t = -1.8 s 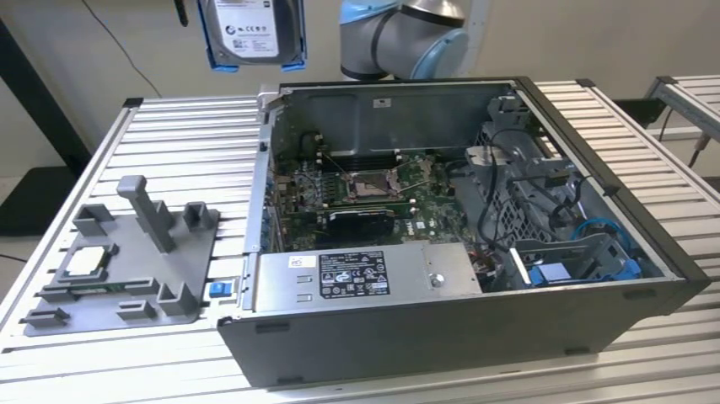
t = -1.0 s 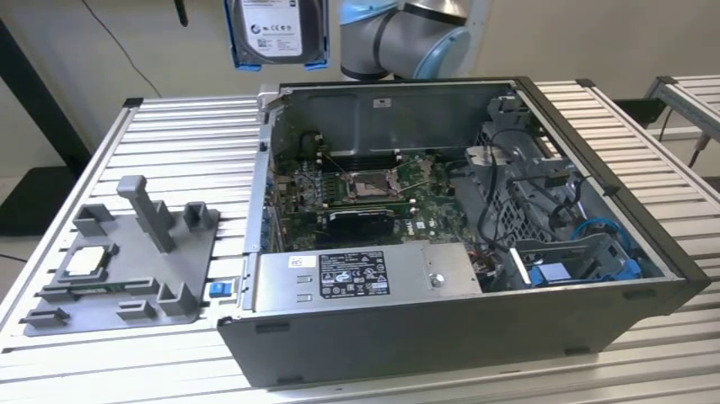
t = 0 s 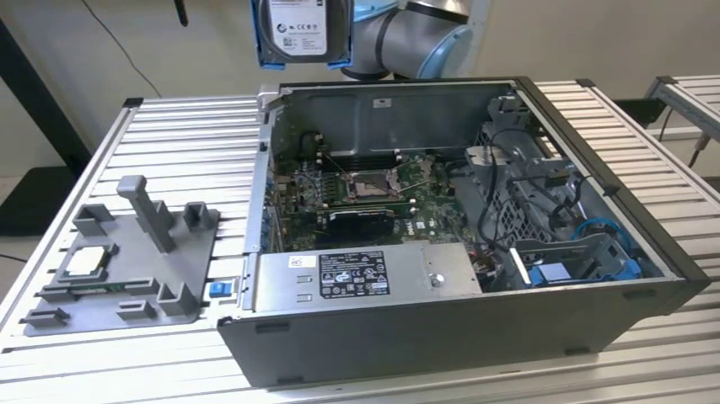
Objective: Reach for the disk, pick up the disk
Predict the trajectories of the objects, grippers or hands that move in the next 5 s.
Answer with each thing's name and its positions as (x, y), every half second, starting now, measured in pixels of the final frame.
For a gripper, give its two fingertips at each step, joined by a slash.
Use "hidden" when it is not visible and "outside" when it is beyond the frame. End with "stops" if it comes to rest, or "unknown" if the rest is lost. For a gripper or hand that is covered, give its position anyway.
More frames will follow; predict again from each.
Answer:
hard disk in blue caddy: (303, 11) (321, 10) (335, 9) (350, 9) (364, 8) (375, 8) (387, 8) (400, 7) (414, 7) (430, 6) (446, 6)

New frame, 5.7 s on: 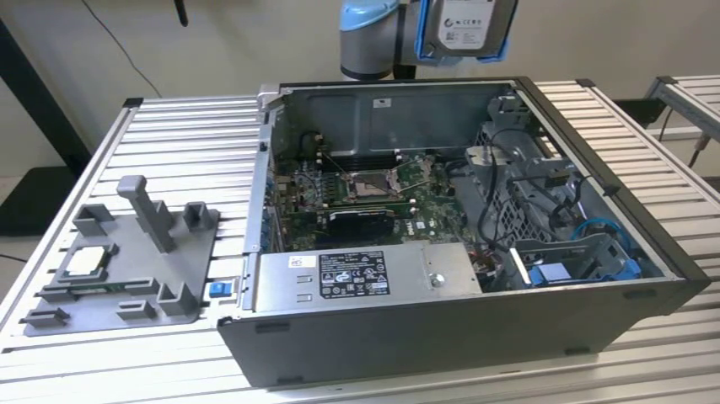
hard disk in blue caddy: (469, 6) (484, 5) (500, 5) (513, 4) (518, 4) (523, 4) (527, 5) (529, 7) (530, 9) (532, 12) (534, 14)
gripper: outside outside outside outside outside outside outside outside outside (515, 1)/(515, 1) (516, 5)/(516, 5)

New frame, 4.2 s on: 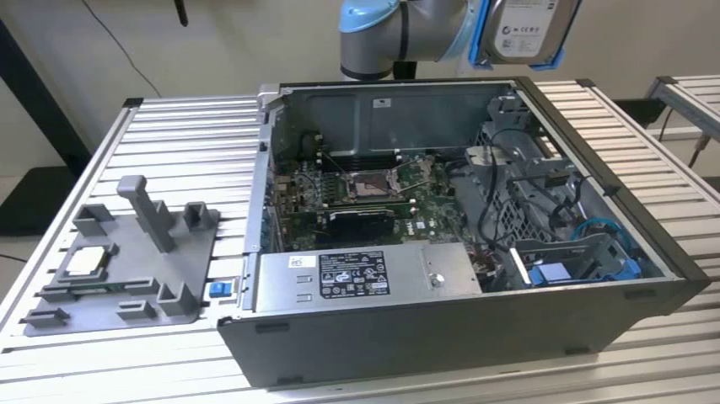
hard disk in blue caddy: (531, 10) (533, 13) (534, 15) (536, 18) (538, 20) (540, 23) (542, 26) (543, 28) (547, 31) (550, 35) (555, 40)
gripper: outside (515, 3)/(515, 3) (517, 7)/(517, 7) (518, 10)/(518, 10) (520, 13)/(520, 13) (521, 16)/(521, 16) (523, 19)/(523, 19) (524, 22)/(524, 22) (526, 26)/(526, 26) (528, 29)/(528, 29) (533, 35)/(533, 35)

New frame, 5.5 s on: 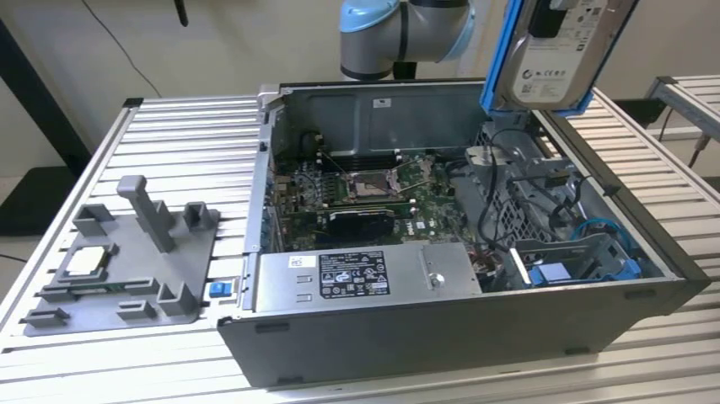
hard disk in blue caddy: (560, 46) (567, 52) (576, 58) (585, 66) (595, 75) (606, 83) (616, 92) (627, 100) (634, 108) (639, 113) (645, 114)
gripper: (538, 40)/(538, 40) (545, 46)/(545, 46) (553, 53)/(553, 53) (562, 61)/(562, 61) (573, 71)/(573, 71) (584, 82)/(584, 82) (595, 93)/(595, 93) (606, 105)/(606, 105) (617, 115)/(617, 115) (617, 119)/(617, 119) (626, 120)/(626, 120)

